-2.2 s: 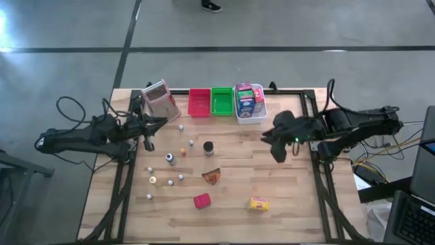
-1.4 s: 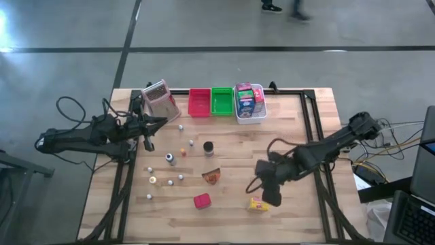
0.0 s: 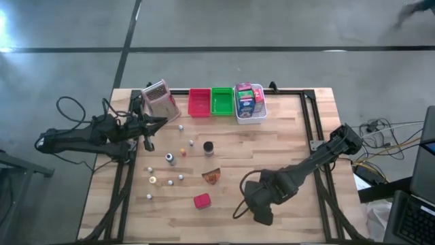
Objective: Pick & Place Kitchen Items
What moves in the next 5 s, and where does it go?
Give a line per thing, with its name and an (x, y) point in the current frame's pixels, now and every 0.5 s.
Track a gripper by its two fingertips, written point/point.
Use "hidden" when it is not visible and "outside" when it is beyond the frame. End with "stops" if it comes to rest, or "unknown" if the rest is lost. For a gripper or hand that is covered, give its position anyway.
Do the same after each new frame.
robot's right gripper: (258, 209)/(260, 194) (257, 210)/(259, 196) (258, 210)/(260, 196) (257, 211)/(258, 197) (255, 212)/(257, 198) (255, 211)/(257, 199) (255, 210)/(257, 200) (255, 209)/(257, 200) (254, 208)/(255, 199) (251, 194)/(253, 186) (251, 175)/(254, 168)

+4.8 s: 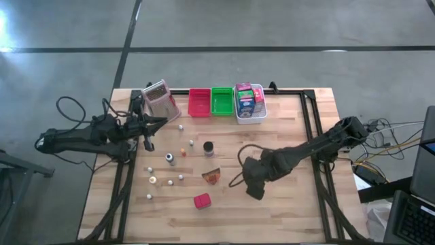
yellow box: hidden hidden hidden (270, 114) (268, 112) (266, 111) (264, 109) (262, 108) stops
robot's right gripper: (252, 182)/(255, 174) (253, 161)/(257, 155) (264, 133)/(269, 130) (265, 117)/(270, 116) (264, 112)/(270, 111) (262, 108)/(267, 107) (261, 106)/(268, 105) (259, 102)/(265, 102) (258, 105)/(264, 105) (258, 107)/(263, 106) (256, 109)/(263, 108)

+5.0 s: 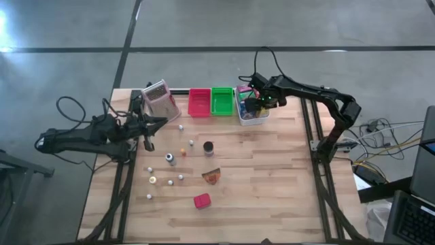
robot's right gripper: (256, 109)/(263, 108) (256, 110)/(262, 109) (256, 110)/(263, 109) (255, 109)/(262, 107) (256, 108)/(263, 107) (257, 104)/(265, 103) (262, 110)/(267, 108) (251, 129)/(253, 126) (249, 128)/(250, 126) (244, 121)/(245, 119) (242, 123)/(242, 123)

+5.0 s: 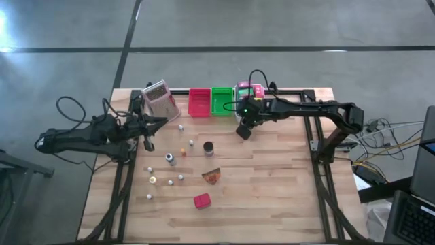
robot's right gripper: (242, 123)/(242, 123) (244, 138)/(244, 138) (253, 133)/(253, 133) (266, 136)/(266, 136) (272, 139)/(272, 139) stops

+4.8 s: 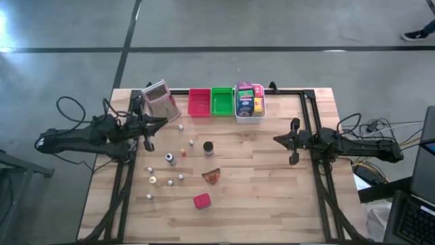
robot's left gripper: (169, 119)/(170, 121) (169, 119)/(170, 121) (170, 120)/(170, 122) (171, 124)/(171, 126) (171, 124)/(171, 126) (171, 124)/(171, 125) (171, 124)/(171, 126) (171, 123)/(171, 125) (176, 120)/(178, 128) (186, 124)/(187, 134) (200, 130)/(200, 139)
robot's right gripper: (274, 138)/(274, 138) (274, 138)/(274, 138) (274, 138)/(274, 138) (274, 138)/(274, 138) (274, 134)/(274, 134) (285, 115)/(285, 115) stops

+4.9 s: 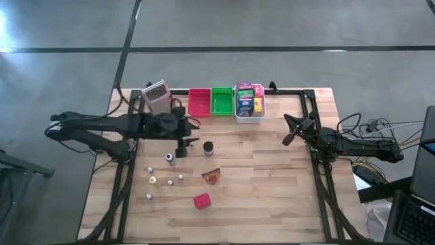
spice jar with black lid: (209, 148) (209, 148) (209, 148) (209, 148) (209, 148) (209, 148) (209, 148) (209, 148) (209, 148) (211, 142) (215, 133)
robot's left gripper: (198, 127)/(199, 137) (203, 136)/(203, 145) (207, 136)/(207, 149) (209, 139)/(209, 151) (212, 141)/(211, 154) (213, 143)/(212, 155) (214, 142)/(213, 154) (214, 143)/(213, 155) (214, 143)/(213, 154) (216, 139)/(215, 150) (218, 125)/(218, 136)

